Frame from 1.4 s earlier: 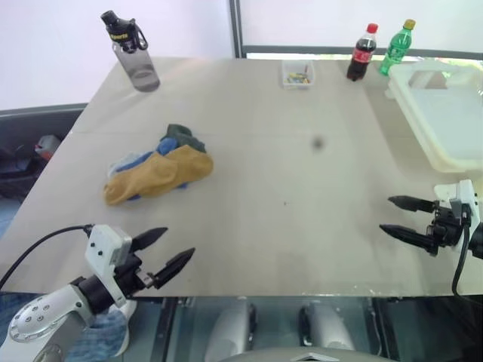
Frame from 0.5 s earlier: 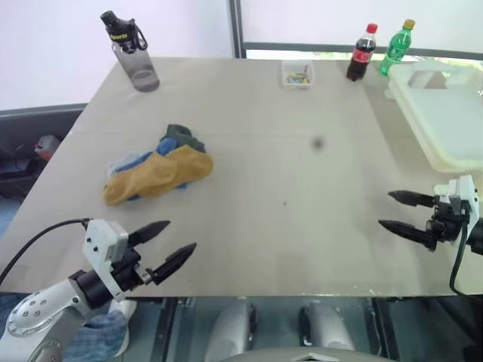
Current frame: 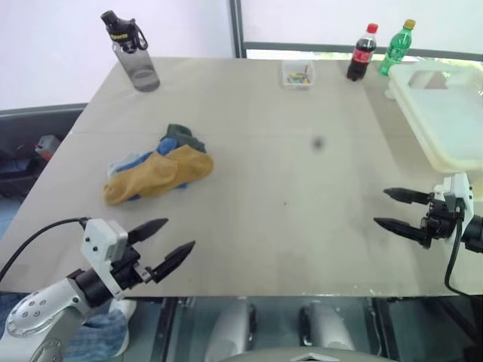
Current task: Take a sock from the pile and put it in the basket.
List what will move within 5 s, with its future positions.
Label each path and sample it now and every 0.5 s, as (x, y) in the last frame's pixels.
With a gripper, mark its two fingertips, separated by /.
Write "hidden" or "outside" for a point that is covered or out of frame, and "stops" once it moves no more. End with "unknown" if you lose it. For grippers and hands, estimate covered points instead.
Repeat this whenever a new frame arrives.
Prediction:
mustard yellow sock: (142, 179) (142, 179) (142, 179) (142, 179) (142, 179) (150, 178) (191, 180) (242, 191) (292, 201) (314, 204) (315, 203)
mustard yellow sock: (180, 168) (180, 168) (180, 168) (180, 168) (180, 168) (182, 168) (191, 169) stops
left gripper: (168, 219)/(195, 241) (161, 201)/(191, 216) (153, 184)/(186, 191) (149, 173)/(184, 176) (153, 174)/(180, 176) (172, 174)/(180, 176) (220, 174)/(227, 175) (268, 193)/(273, 195) (317, 212)/(320, 215) (334, 209)/(348, 217) (304, 172)/(327, 181)
right gripper: (383, 191)/(374, 219) (383, 190)/(376, 223) (382, 190)/(379, 228) (381, 189)/(382, 233) (382, 190)/(382, 235) (381, 192)/(380, 237) stops

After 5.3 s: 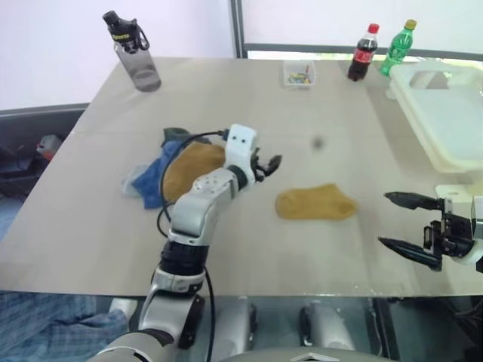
mustard yellow sock: (191, 170) (192, 170) (193, 171) (205, 170) (251, 167) (304, 168) (306, 172) (311, 178) (317, 184) (316, 181) (316, 180)
left gripper: (259, 149)/(281, 156) (241, 154)/(257, 159) (222, 159)/(233, 161) (224, 160)/(230, 162) (271, 160)/(275, 162) (319, 165)/(324, 168) (298, 167)/(307, 171) (289, 165)/(303, 170) (294, 160)/(309, 165) (268, 167)/(282, 169) (272, 171)/(280, 173)
right gripper: (383, 195)/(377, 238) (383, 193)/(377, 237) (383, 192)/(376, 235) (383, 191)/(376, 234) (383, 189)/(375, 232) (381, 185)/(372, 226) (378, 177)/(366, 212) (377, 168)/(360, 197) (370, 168)/(353, 187) (352, 188)/(346, 193) (347, 192)/(345, 195)

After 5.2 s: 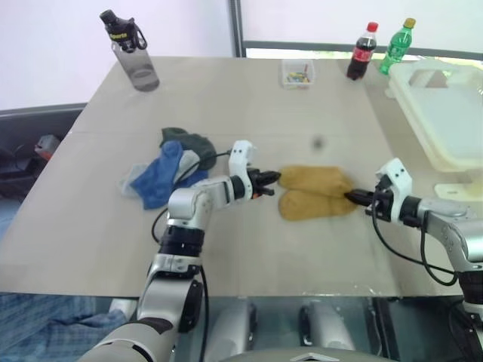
mustard yellow sock: (316, 180) (312, 179) (314, 179) (312, 178) (313, 177) (314, 177) (316, 177) (316, 179) (317, 184) (318, 189) (318, 194)
left gripper: (278, 173)/(281, 176) (278, 167)/(281, 169) (277, 177)/(281, 178) (277, 178)/(281, 180) (283, 174)/(286, 175) (283, 173)/(289, 175) (277, 168)/(291, 171) (287, 173)/(290, 175) (288, 179)/(291, 181) (289, 186)/(292, 188) (289, 191)/(292, 194)
right gripper: (346, 193)/(344, 195) (343, 187)/(340, 189) (346, 186)/(337, 193) (343, 180)/(333, 188) (340, 181)/(336, 185) (341, 182)/(337, 184) (341, 182)/(338, 184) (342, 181)/(339, 184) (344, 183)/(341, 185) (347, 185)/(344, 187) (351, 187)/(346, 193)

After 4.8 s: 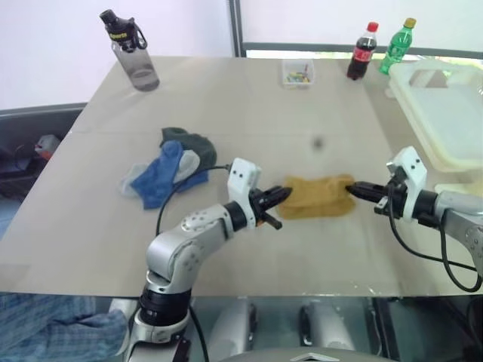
mustard yellow sock: (315, 204) (315, 203) (315, 203) (315, 202) (315, 201) (315, 202) (315, 202) (319, 200) (323, 197) (322, 199) (320, 202)
left gripper: (289, 188)/(292, 190) (288, 196)/(293, 199) (283, 200)/(289, 203) (273, 198)/(278, 200) (270, 196)/(275, 197) (285, 198)/(289, 200) (301, 201)/(304, 204) (314, 199)/(318, 201) (324, 187)/(328, 189) (331, 190)/(335, 193) (334, 200)/(338, 203)
right gripper: (348, 186)/(345, 188) (357, 190)/(347, 201) (358, 191)/(343, 207) (348, 185)/(332, 202) (341, 182)/(324, 198) (340, 182)/(322, 198) (338, 182)/(321, 198) (337, 182)/(320, 198) (336, 182)/(321, 201) (338, 175)/(326, 198) (362, 168)/(343, 190)

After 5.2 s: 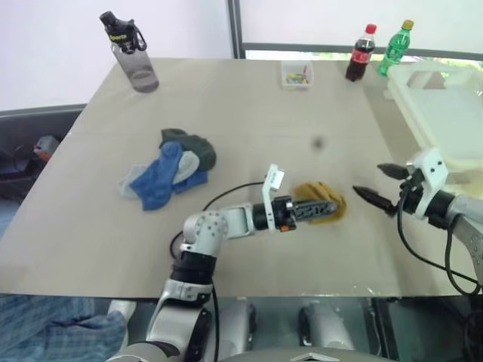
mustard yellow sock: (320, 203) (321, 204) (321, 204) (321, 206) (320, 206) (319, 204) (375, 151) (442, 124) (467, 126) (471, 131) (474, 135)
mustard yellow sock: (320, 201) (321, 203) (321, 203) (321, 204) (320, 204) (319, 203) (375, 149) (442, 123) (467, 124) (471, 129) (474, 134)
left gripper: (334, 204)/(338, 207) (337, 209)/(340, 212) (336, 212)/(340, 216) (288, 195)/(303, 217) (269, 180)/(285, 210) (269, 179)/(284, 210) (273, 149)/(292, 181) (287, 131)/(308, 165) (289, 131)/(311, 163) (277, 147)/(298, 178) (248, 175)/(270, 198)
right gripper: (377, 166)/(352, 187) (341, 173)/(321, 194) (340, 183)/(318, 200) (337, 195)/(317, 212) (335, 200)/(317, 210) (323, 206)/(318, 208) (377, 154)/(373, 156) (446, 127)/(442, 130) (453, 131)/(447, 137) (417, 151)/(404, 165) (374, 195)/(358, 216)

